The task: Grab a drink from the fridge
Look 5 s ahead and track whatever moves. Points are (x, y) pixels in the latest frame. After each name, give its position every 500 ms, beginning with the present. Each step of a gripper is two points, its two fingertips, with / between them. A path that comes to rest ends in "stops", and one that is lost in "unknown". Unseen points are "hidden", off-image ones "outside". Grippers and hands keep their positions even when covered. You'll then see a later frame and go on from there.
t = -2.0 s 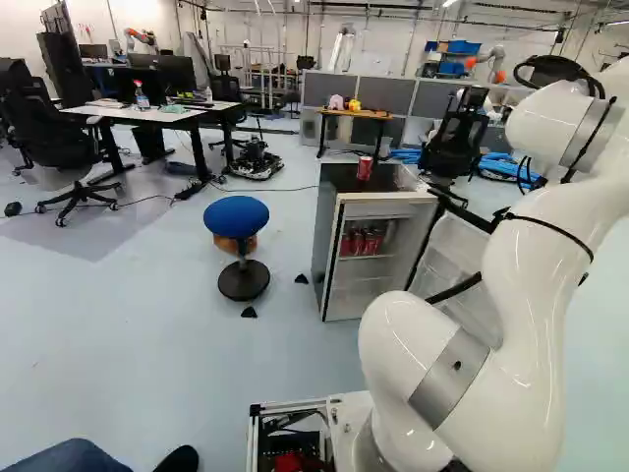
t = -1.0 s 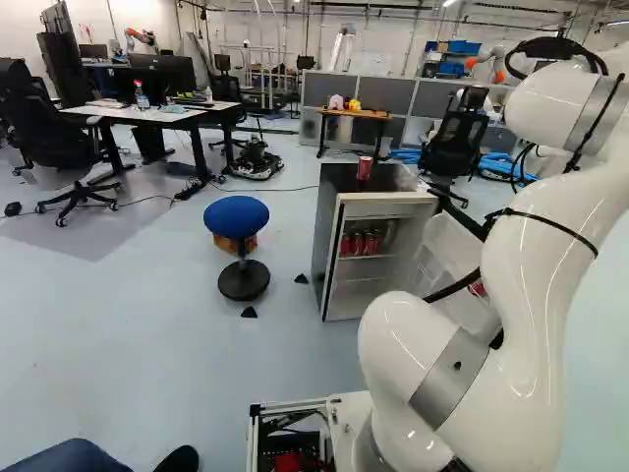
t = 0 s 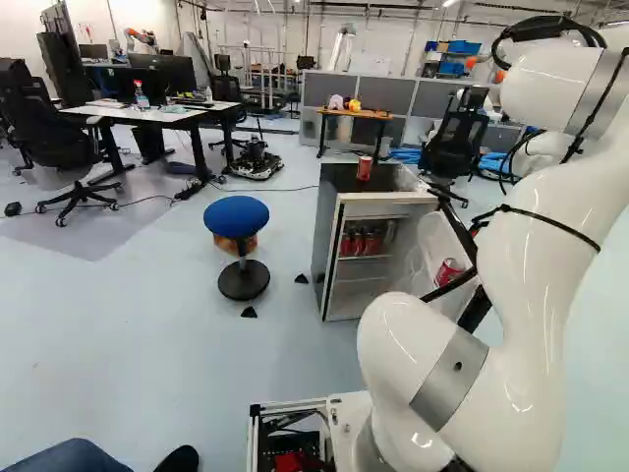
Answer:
black mini fridge door: (441, 290) (430, 291) (419, 289) (406, 286) (395, 282) (389, 279) (385, 275) (382, 272) (380, 268) (379, 265) (378, 263)
red soda can: (449, 273) (431, 268) (416, 262) (405, 258) hidden hidden hidden hidden hidden hidden hidden
robot's right gripper: (469, 242)/(511, 271) (460, 243)/(502, 272) (449, 243)/(491, 272) (437, 243)/(479, 272) (425, 241)/(465, 267) (412, 238)/(452, 262) (400, 235)/(439, 257) (390, 230)/(428, 250) (384, 226)/(421, 244) (379, 222)/(415, 239) (376, 221)/(412, 237)

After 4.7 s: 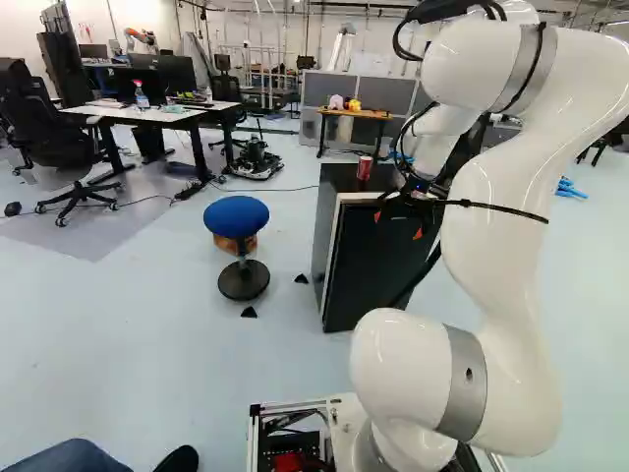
robot's right gripper: (377, 221)/(413, 238) (376, 221)/(412, 237) (377, 218)/(412, 234) (379, 215)/(413, 231) (380, 218)/(415, 234) (383, 225)/(420, 242) (388, 224)/(426, 241) (390, 216)/(429, 231) (387, 200)/(426, 211) (386, 180)/(425, 188) (382, 167)/(420, 168)

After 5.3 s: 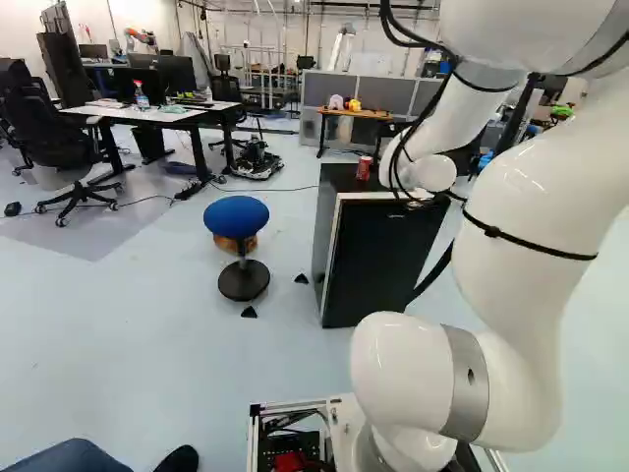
robot's right gripper: (375, 165)/(412, 164) (366, 171)/(401, 170) (360, 175)/(393, 174) (356, 171)/(388, 171) (353, 167)/(384, 168) (353, 164)/(384, 167) (352, 163)/(382, 166) (351, 166)/(381, 169) (349, 165)/(379, 169) (356, 166)/(370, 168) (358, 163)/(369, 164)

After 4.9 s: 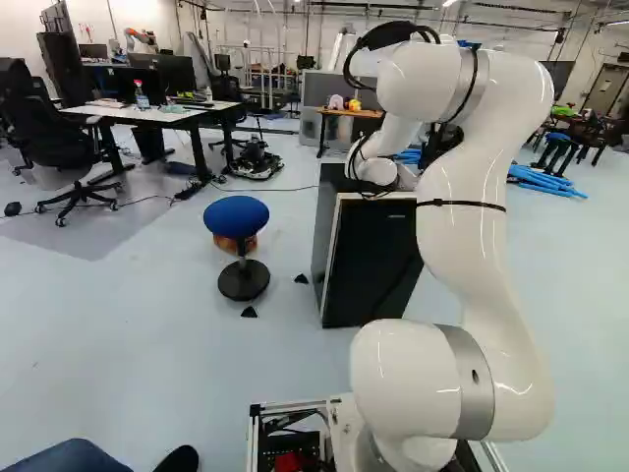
red soda can: hidden hidden hidden hidden hidden hidden hidden hidden (347, 202) (347, 211) (347, 215)
robot's right gripper: (357, 164)/(369, 166) (359, 156)/(371, 158) (359, 153)/(371, 154) (358, 154)/(370, 155) (355, 155)/(367, 156) (350, 159)/(363, 160) (343, 169)/(357, 170) (338, 184)/(353, 185) (335, 199)/(351, 199) (334, 209)/(350, 209) (334, 212)/(350, 212)

